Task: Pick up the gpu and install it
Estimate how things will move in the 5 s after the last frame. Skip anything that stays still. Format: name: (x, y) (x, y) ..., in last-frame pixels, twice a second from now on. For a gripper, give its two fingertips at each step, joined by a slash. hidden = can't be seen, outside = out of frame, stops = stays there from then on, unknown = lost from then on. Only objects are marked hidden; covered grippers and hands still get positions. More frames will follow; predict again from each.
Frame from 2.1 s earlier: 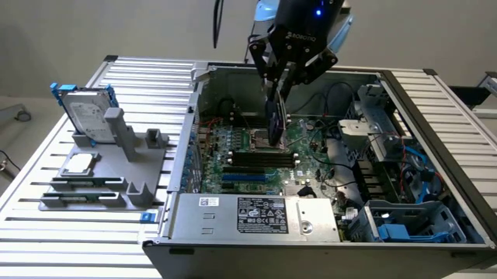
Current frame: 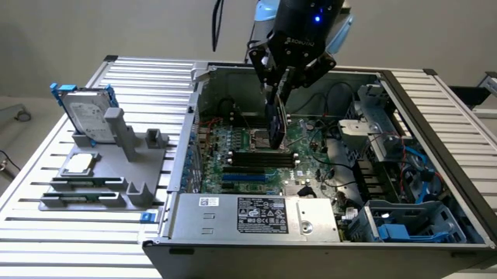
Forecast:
gripper: (279, 101)/(270, 101) (279, 104)/(270, 104) (279, 106)/(271, 107) (279, 109)/(271, 110) (279, 112)/(272, 113) (280, 114)/(272, 116) (280, 116)/(273, 119) stops

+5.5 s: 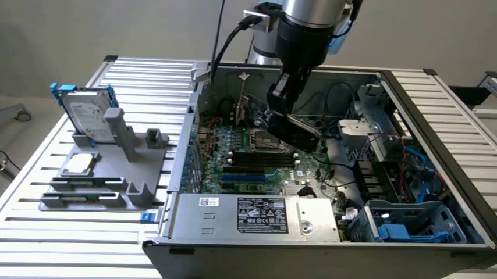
graphics card: (278, 125) (279, 125) (279, 126) (279, 128) (279, 131) (278, 134) (277, 136) (276, 138) (275, 140) (273, 141) (270, 142)
gripper: (282, 116)/(279, 121) (282, 118)/(280, 123) (282, 119)/(280, 124) (282, 120)/(281, 126) (283, 124)/(281, 130) (283, 128)/(282, 134) (283, 132)/(282, 138) (283, 132)/(282, 139) (280, 133)/(279, 139) (277, 133)/(277, 140) (273, 133)/(273, 140)

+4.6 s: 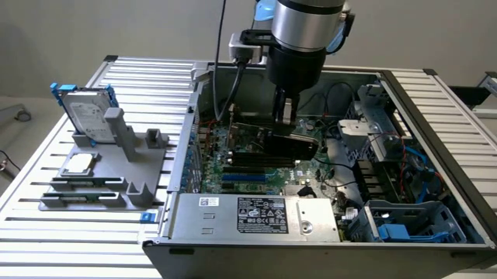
graphics card: (273, 141) (270, 142) (267, 143) (264, 145) (262, 148) (257, 150) (252, 152) (250, 153) (248, 154) stops
gripper: (276, 133)/(276, 140) (272, 133)/(273, 140) (270, 134)/(271, 141) (269, 136)/(270, 143) (264, 138)/(265, 145) (260, 140)/(260, 147) (253, 142)/(253, 149) (252, 142)/(253, 149) (251, 145)/(251, 152) stops

